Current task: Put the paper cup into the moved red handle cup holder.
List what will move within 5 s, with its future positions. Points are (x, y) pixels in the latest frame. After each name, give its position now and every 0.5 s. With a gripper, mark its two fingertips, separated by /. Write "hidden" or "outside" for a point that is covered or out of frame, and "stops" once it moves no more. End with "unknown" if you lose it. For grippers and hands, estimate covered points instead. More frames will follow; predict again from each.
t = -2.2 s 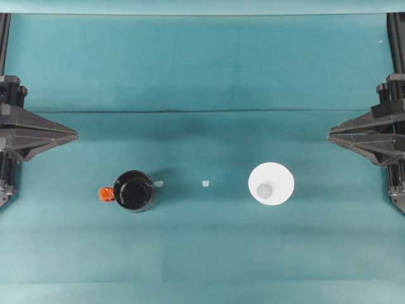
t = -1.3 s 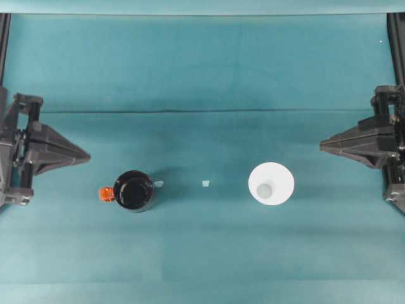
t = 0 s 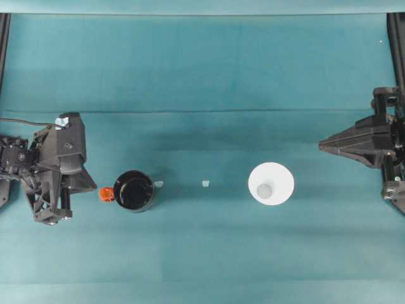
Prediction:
black cup holder with red handle: (132, 191) (132, 191) (132, 191) (132, 191) (132, 191) (132, 191) (132, 191) (132, 191) (133, 189) (139, 188) (153, 180)
robot's left gripper: (99, 186)/(99, 187) (98, 177)/(100, 198) (101, 171)/(106, 210) (106, 177)/(112, 215) (111, 179)/(116, 217) (112, 179)/(116, 218) (114, 179)/(119, 218) (114, 180)/(119, 217) (120, 190)/(121, 202) (121, 190)/(122, 201) (128, 170)/(128, 183)

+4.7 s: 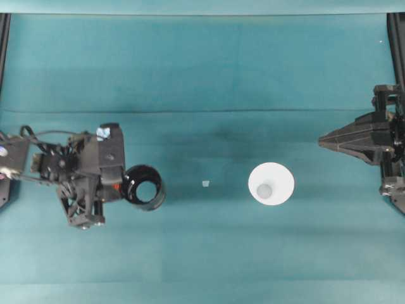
black cup holder with red handle: (142, 187) (160, 175) (178, 167) (195, 164) (205, 165) (203, 171) stops
robot's left gripper: (127, 186)/(128, 199) (133, 166)/(132, 180) (174, 163)/(173, 176) (188, 156)/(189, 169) (190, 165)/(190, 177) (192, 169)/(192, 181) (193, 171)/(193, 183) (191, 172)/(191, 184) (192, 163)/(190, 201) (188, 161)/(185, 200) (149, 145)/(146, 187)

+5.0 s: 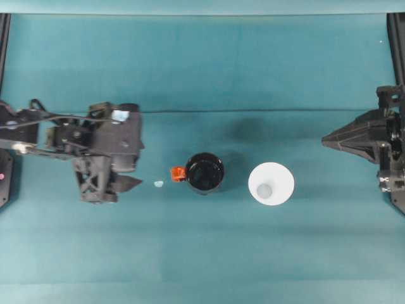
white paper cup: (271, 184) (271, 184) (271, 184) (271, 184) (271, 184) (267, 182) (265, 182) (255, 170) (223, 155) (206, 157) (204, 166)
robot's left gripper: (149, 145)/(145, 187) (143, 147)/(139, 189) stops
robot's right gripper: (326, 141)/(326, 140) (300, 159)/(305, 133) (269, 178)/(282, 139) (265, 188)/(278, 151) (266, 188)/(279, 155) (265, 169)/(267, 165) (267, 169)/(267, 168) (256, 152)/(256, 152) (222, 135)/(222, 135) (208, 140)/(209, 140) (206, 151)/(207, 151)

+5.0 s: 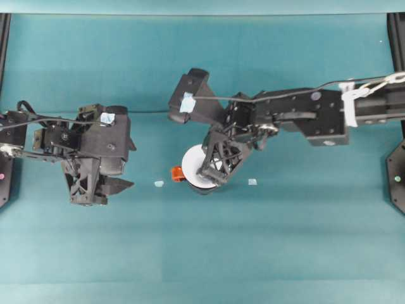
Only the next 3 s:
robot's right gripper: (207, 151)/(207, 151) (204, 155)/(204, 155) (205, 157)/(205, 156) (198, 178)/(213, 144) (192, 179)/(206, 146) (193, 178)/(208, 144) (201, 175)/(214, 140)

